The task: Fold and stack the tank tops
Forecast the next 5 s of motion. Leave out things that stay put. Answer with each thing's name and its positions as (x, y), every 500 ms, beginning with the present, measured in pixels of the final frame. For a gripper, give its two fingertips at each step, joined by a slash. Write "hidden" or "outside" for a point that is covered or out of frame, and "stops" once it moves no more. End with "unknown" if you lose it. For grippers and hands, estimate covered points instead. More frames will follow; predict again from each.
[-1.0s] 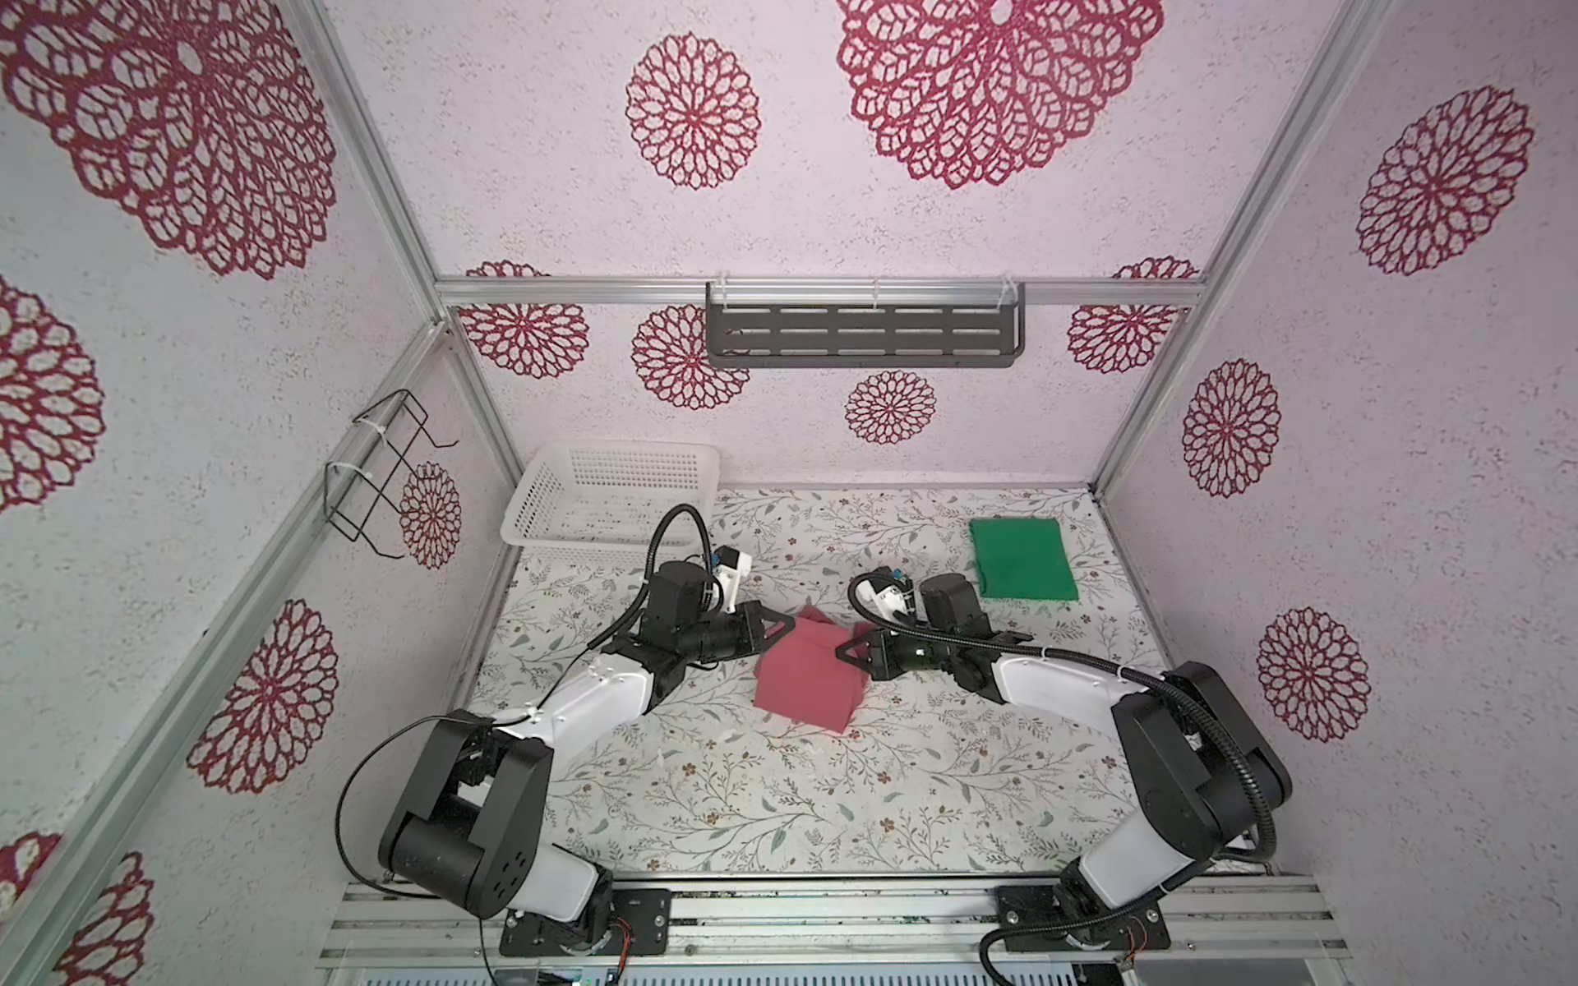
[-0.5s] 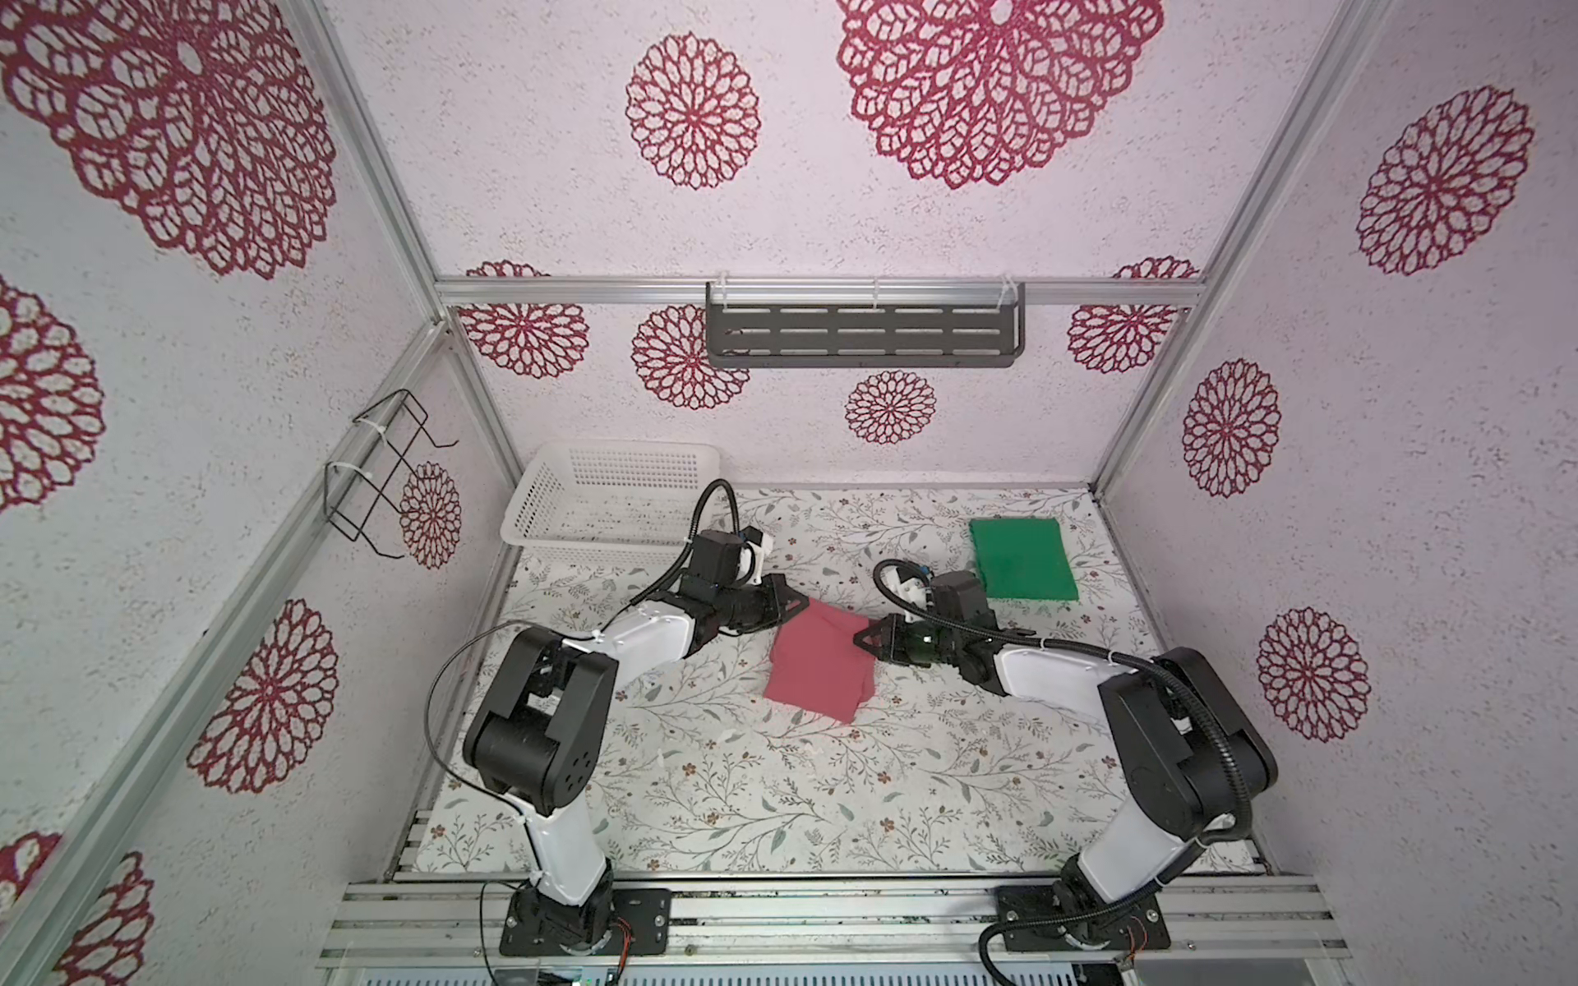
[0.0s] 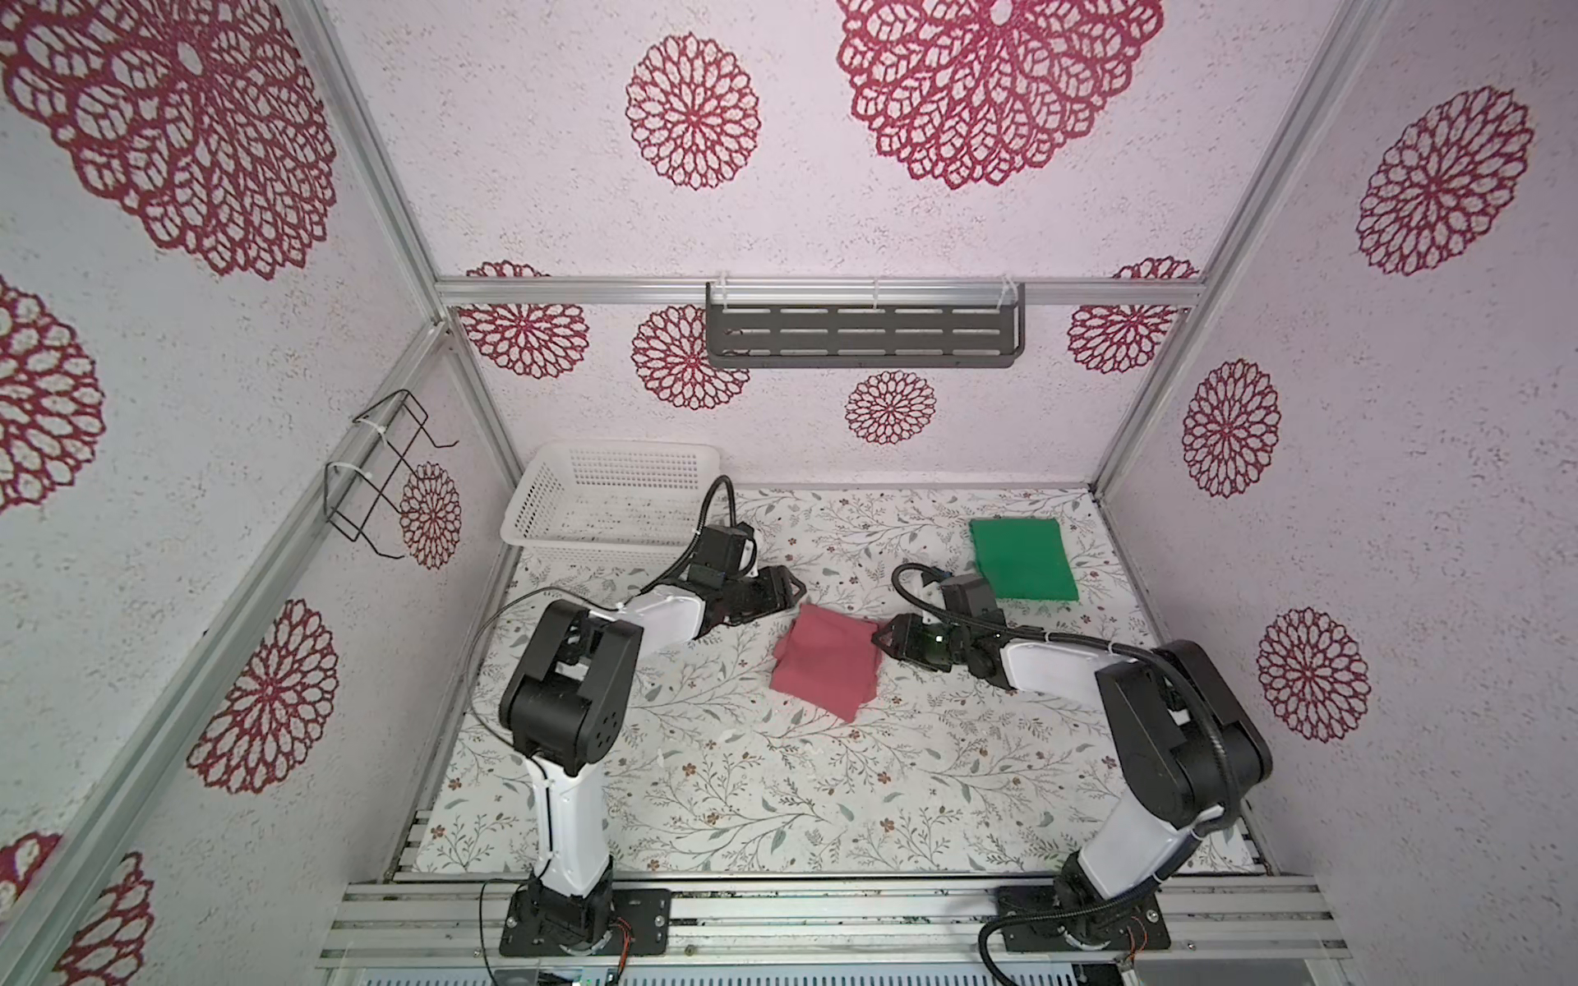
red folded tank top: (828, 661) (828, 661) (828, 661) (828, 661) (830, 663) (829, 663) (828, 663) (847, 640) (895, 602) (961, 559) (1003, 535)
robot's left gripper: (778, 598)/(804, 589) (782, 643)/(804, 636) (764, 638)/(791, 629) (796, 653)/(820, 642) (769, 689)/(799, 675) (748, 649)/(796, 633) (777, 668)/(809, 656) (819, 651)/(820, 651) (904, 540)/(906, 540) (954, 520)/(956, 520) (1005, 535)/(1008, 535)
robot's right gripper: (875, 635)/(892, 640) (841, 673)/(847, 674) (872, 678)/(879, 680) (849, 688)/(854, 690) (883, 655)/(899, 660) (877, 647)/(909, 656) (845, 651)/(874, 662) (851, 655)/(856, 658) (932, 558)/(934, 559) (996, 513)/(998, 513) (1042, 523)/(1043, 523)

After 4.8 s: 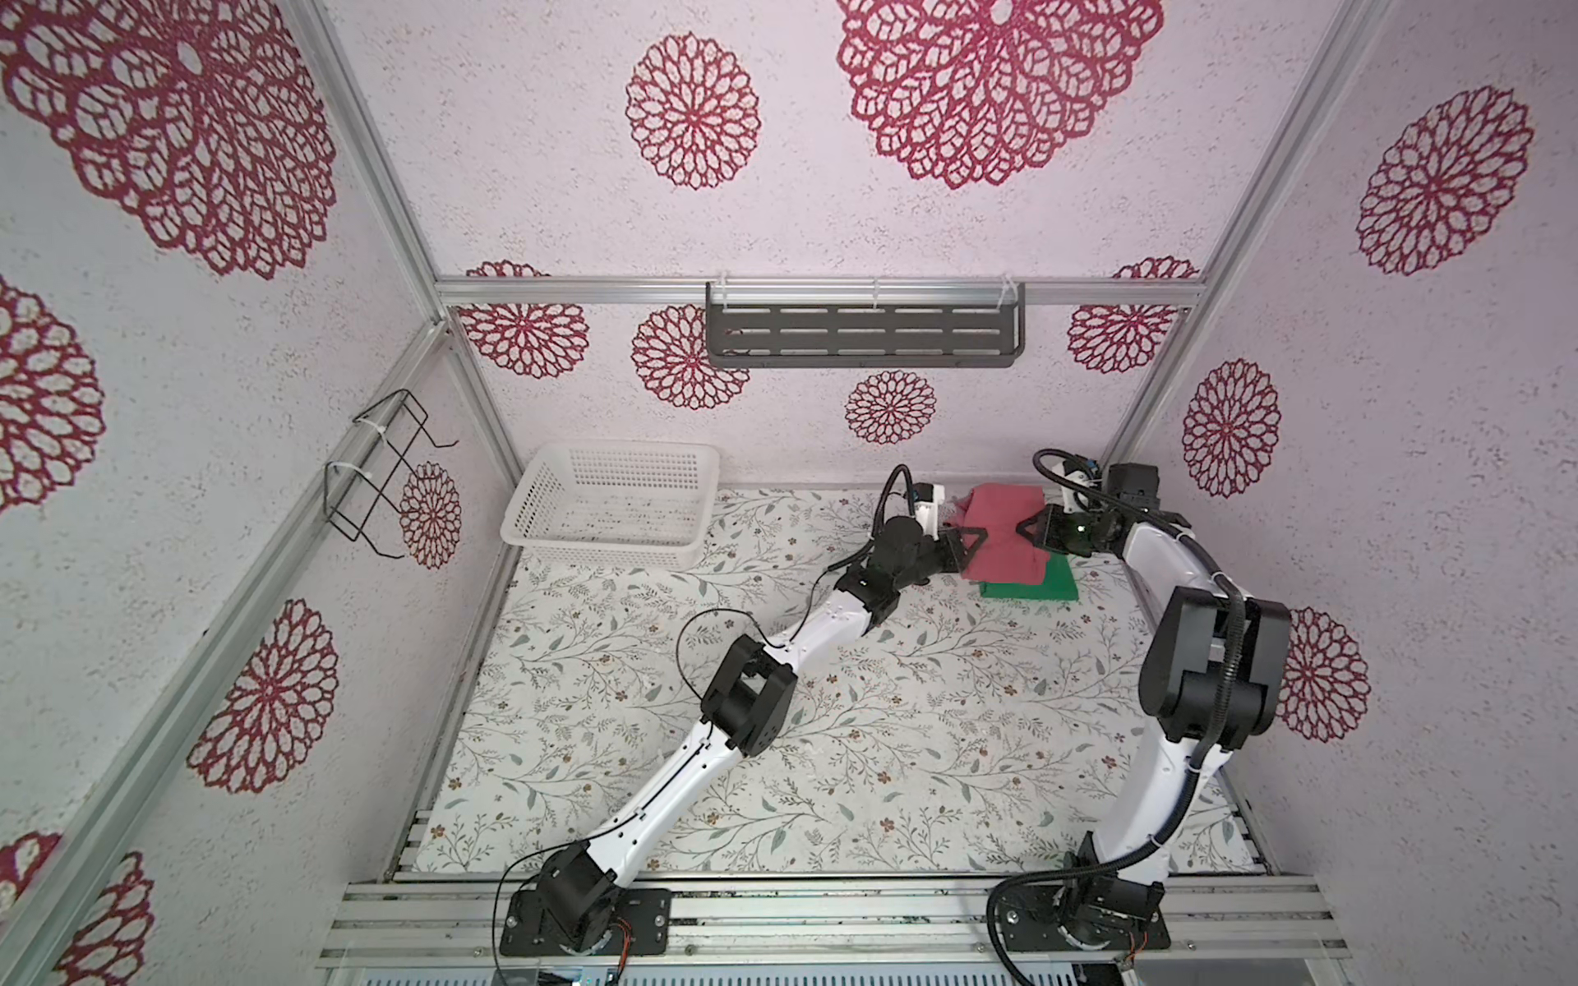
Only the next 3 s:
robot's left gripper: (985, 532)/(987, 532) (998, 548)/(1000, 548) (979, 556)/(1002, 556) (859, 499)/(910, 503) (604, 574)/(670, 567) (522, 652)/(582, 629) (531, 615)/(588, 595)
robot's right gripper: (1023, 522)/(1025, 522) (1044, 526)/(1046, 527) (1042, 529)/(1050, 530) (1030, 506)/(1081, 507) (1015, 625)/(1078, 629) (1014, 640)/(1076, 647) (1023, 623)/(1086, 633)

